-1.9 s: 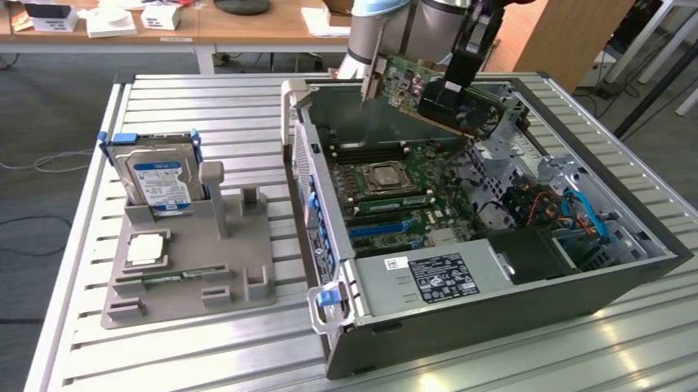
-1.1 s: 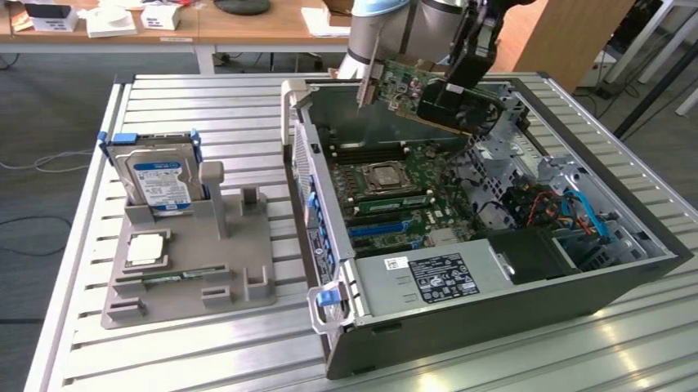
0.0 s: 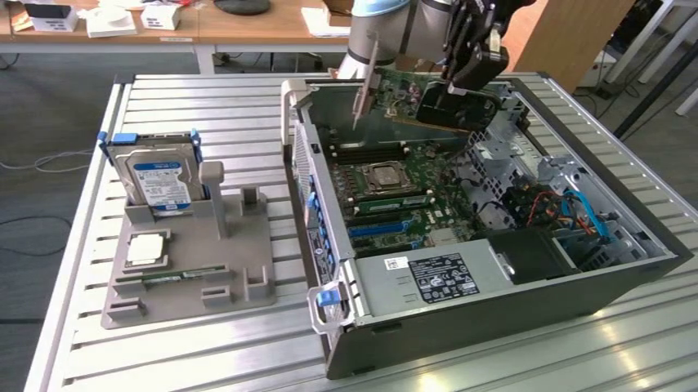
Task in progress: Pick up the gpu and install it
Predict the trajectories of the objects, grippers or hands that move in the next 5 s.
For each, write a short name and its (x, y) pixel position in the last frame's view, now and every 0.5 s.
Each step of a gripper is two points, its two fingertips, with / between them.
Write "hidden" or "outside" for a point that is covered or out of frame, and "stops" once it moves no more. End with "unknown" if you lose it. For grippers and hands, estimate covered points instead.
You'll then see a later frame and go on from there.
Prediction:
gripper: (442, 96)/(444, 105) (440, 97)/(444, 106) (439, 98)/(444, 107) (438, 98)/(444, 108) (439, 98)/(444, 108) (443, 98)/(449, 107) (447, 98)/(453, 107) (448, 98)/(454, 107) stops

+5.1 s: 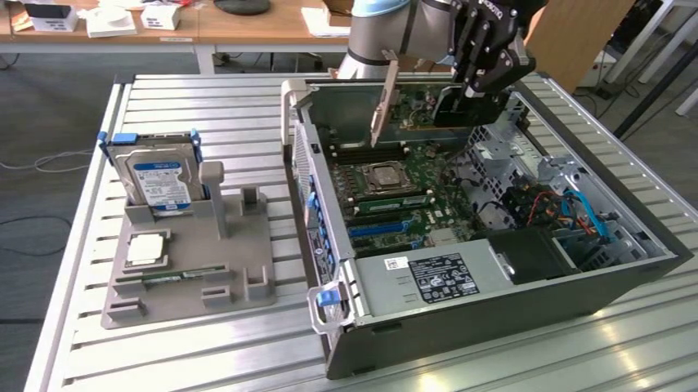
green graphics card: (440, 105) (439, 108) (438, 112) (436, 117) (434, 122) (432, 127) (430, 133) (429, 135) (427, 139) (424, 145) (422, 150)
gripper: (453, 98)/(459, 108) (452, 101)/(458, 110) (451, 104)/(457, 114) (449, 108)/(455, 118) (447, 113)/(453, 123) (445, 119)/(451, 129) (443, 125)/(448, 134) (441, 129)/(447, 138) (440, 131)/(446, 141) (438, 137)/(443, 146) (436, 142)/(441, 151)

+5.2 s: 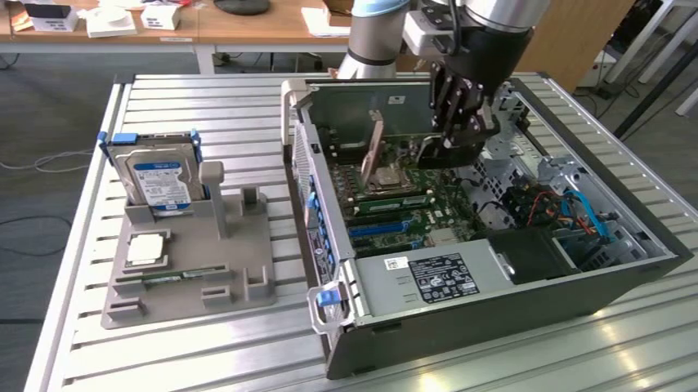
green graphics card: (421, 152) (420, 157) (418, 160) (417, 164) (416, 166) (414, 168) (413, 169) (411, 169) (410, 170) (408, 173) (407, 175)
gripper: (435, 144)/(441, 153) (434, 149)/(439, 158) (432, 153)/(437, 162) (430, 157)/(435, 166) (429, 160)/(434, 169) (429, 161)/(434, 170) (428, 161)/(433, 170) (425, 161)/(430, 170) (424, 162)/(429, 171) (423, 164)/(427, 174) (421, 168)/(426, 177)

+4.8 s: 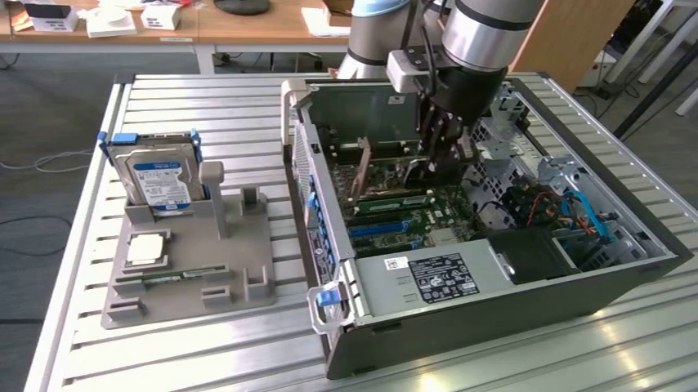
green graphics card: (407, 174) (406, 176) (405, 178) (402, 179) (400, 180) (398, 182) (397, 183) stops
gripper: (422, 166)/(426, 175) (420, 169)/(425, 179) (420, 170)/(424, 179) (416, 170)/(420, 180) (414, 173)/(418, 183) (412, 176)/(417, 185) stops

